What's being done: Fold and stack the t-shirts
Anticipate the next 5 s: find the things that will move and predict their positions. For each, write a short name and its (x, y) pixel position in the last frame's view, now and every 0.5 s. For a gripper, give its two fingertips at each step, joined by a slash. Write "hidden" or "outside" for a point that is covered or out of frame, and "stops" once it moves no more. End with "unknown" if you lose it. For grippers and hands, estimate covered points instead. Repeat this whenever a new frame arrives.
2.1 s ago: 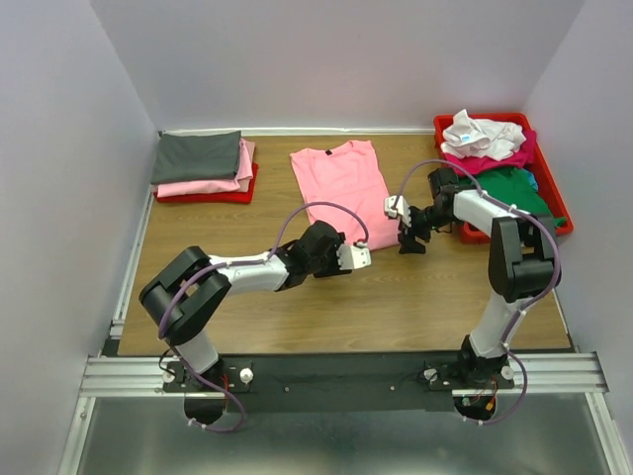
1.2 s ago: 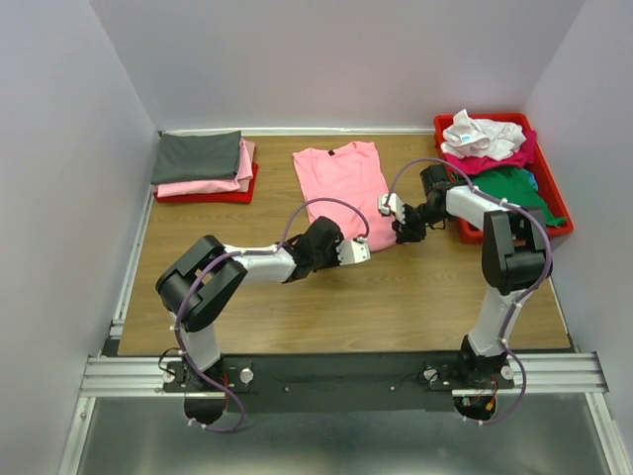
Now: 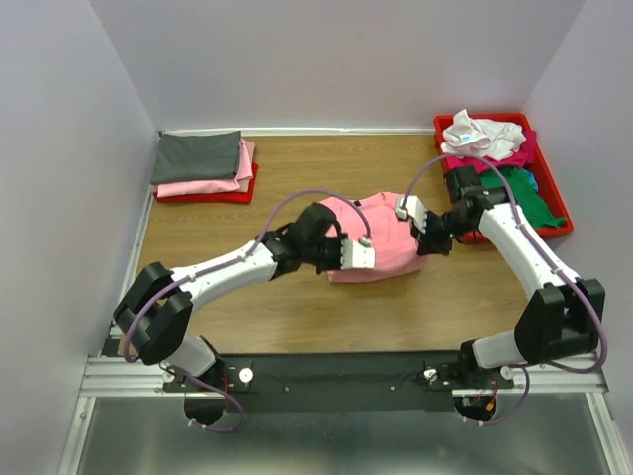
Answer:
pink t-shirt: (376, 238) (364, 221) (364, 211) (363, 206) (360, 202) stops
robot's left gripper: (347, 260)/(347, 260) (332, 197)/(332, 197) (330, 187)/(330, 187) (322, 188)/(322, 188) (317, 182)/(317, 182) (317, 181)/(317, 181) (302, 153)/(325, 173) (266, 146)/(296, 151) (308, 208)/(330, 201) (314, 192)/(330, 185) (329, 193)/(329, 193)
robot's right gripper: (419, 252)/(419, 252) (397, 200)/(397, 200) (398, 182)/(398, 182) (394, 177)/(394, 177) (391, 173)/(391, 173) (389, 171)/(389, 171) (383, 168)/(402, 157) (387, 174)/(413, 162) (400, 213)/(422, 198) (414, 210)/(435, 196) (423, 207)/(443, 194)

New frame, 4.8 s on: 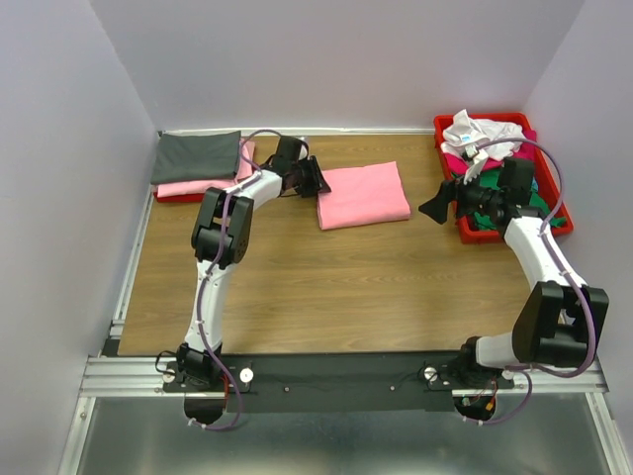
pink t-shirt: (361, 196) (365, 204) (312, 185) (266, 167) (250, 155) (243, 148) (236, 141) (228, 136) (221, 133) (218, 134) (216, 137)
robot's left gripper: (323, 192)/(330, 189) (328, 199)/(328, 199) (282, 152)/(282, 152) (252, 136)/(252, 136) (239, 125)/(239, 125) (231, 116)/(231, 116) (224, 107)/(224, 107) (220, 104)/(220, 104) (211, 101)/(211, 101) (206, 102)/(206, 102) (207, 106)/(207, 106)

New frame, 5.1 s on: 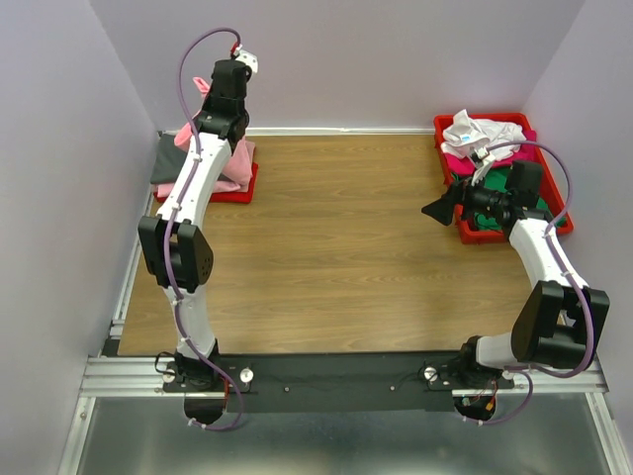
pink t-shirt: (216, 138) (211, 138) (211, 138) (214, 136) (226, 123) (230, 121) (226, 126) (227, 135) (230, 141) (227, 138) (226, 135)
robot's left gripper: (206, 104)/(206, 104) (195, 103)/(195, 103) (197, 104)/(197, 104) (206, 102)/(206, 102) (219, 92)/(219, 92) (225, 95)/(225, 95) (221, 97)/(221, 97) (219, 103)/(219, 103) (226, 112)/(226, 112) (221, 106)/(221, 106) (218, 104)/(218, 104)

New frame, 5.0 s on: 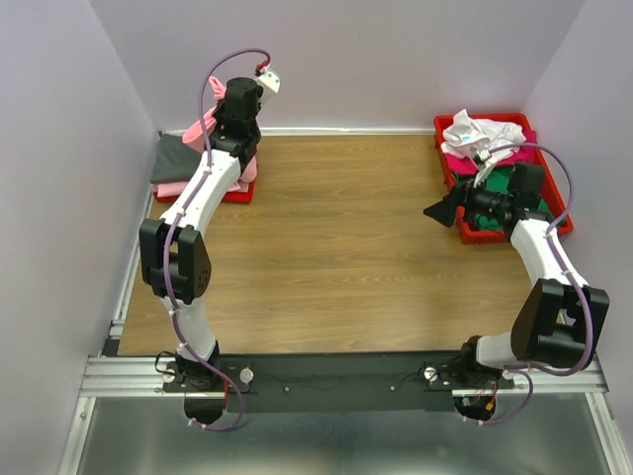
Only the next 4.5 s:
pink t-shirt: (226, 135) (216, 129) (219, 134) (216, 135) (210, 138) (203, 144) (199, 147) (198, 151) stops
robot's left gripper: (218, 104)/(218, 104) (211, 96)/(211, 96) (212, 103)/(212, 103) (210, 106)/(210, 106) (198, 99)/(198, 99) (181, 108)/(181, 108) (175, 109)/(175, 109) (144, 123)/(173, 127) (136, 99)/(170, 96) (191, 181)/(218, 180)

